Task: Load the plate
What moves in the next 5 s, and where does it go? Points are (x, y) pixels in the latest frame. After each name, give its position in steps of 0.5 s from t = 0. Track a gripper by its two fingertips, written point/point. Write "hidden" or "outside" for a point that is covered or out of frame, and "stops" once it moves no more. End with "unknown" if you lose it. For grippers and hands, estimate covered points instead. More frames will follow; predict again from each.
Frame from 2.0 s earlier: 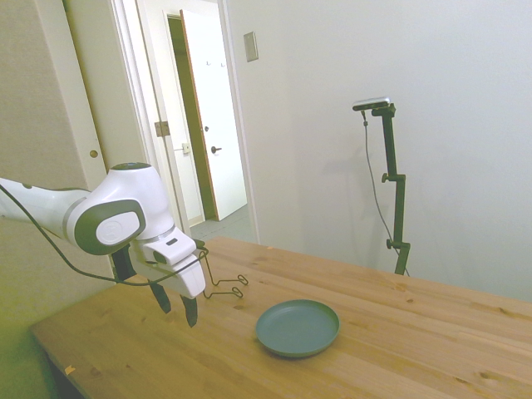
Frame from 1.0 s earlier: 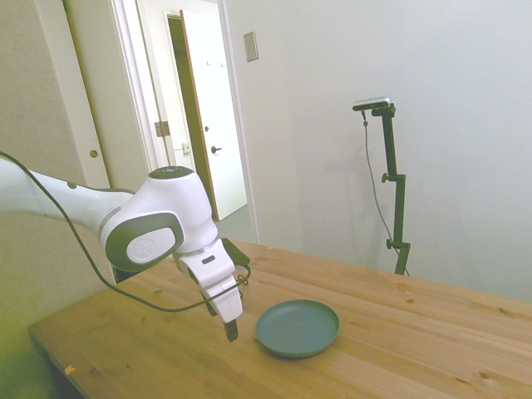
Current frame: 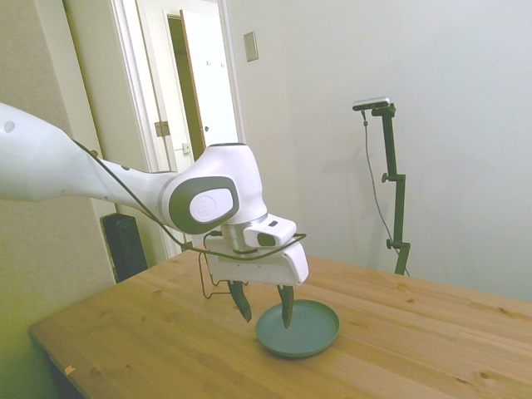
teal plate: (298, 328) (298, 328) (298, 328) (298, 328) (298, 328) (298, 328) (301, 326) (306, 323) (305, 309) (304, 296) (268, 266)
gripper: (282, 328)/(248, 320) (290, 310)/(252, 315) (302, 316)/(265, 332) (295, 315)/(264, 337) (287, 318)/(261, 343) (288, 321)/(264, 348) (290, 322)/(270, 347) (288, 330)/(276, 345) (284, 335)/(283, 336) (273, 300)/(273, 300) (234, 245)/(234, 245)

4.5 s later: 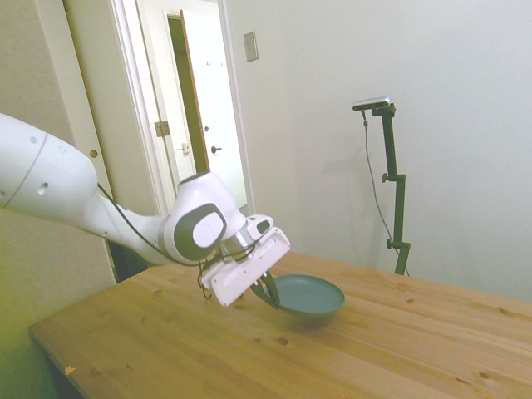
teal plate: (304, 296) (268, 266) (232, 237) (229, 242) (218, 244) (214, 252) (215, 255) (215, 257) (215, 258) (216, 261) (217, 263)
gripper: (273, 300)/(273, 300) (234, 245)/(234, 245) (204, 230)/(204, 230) (200, 232)/(200, 232) (192, 232)/(192, 232) (191, 237)/(191, 237) (192, 240)/(192, 240) (194, 241)/(194, 241) (197, 240)/(197, 240) (199, 244)/(199, 244) (200, 246)/(200, 246)

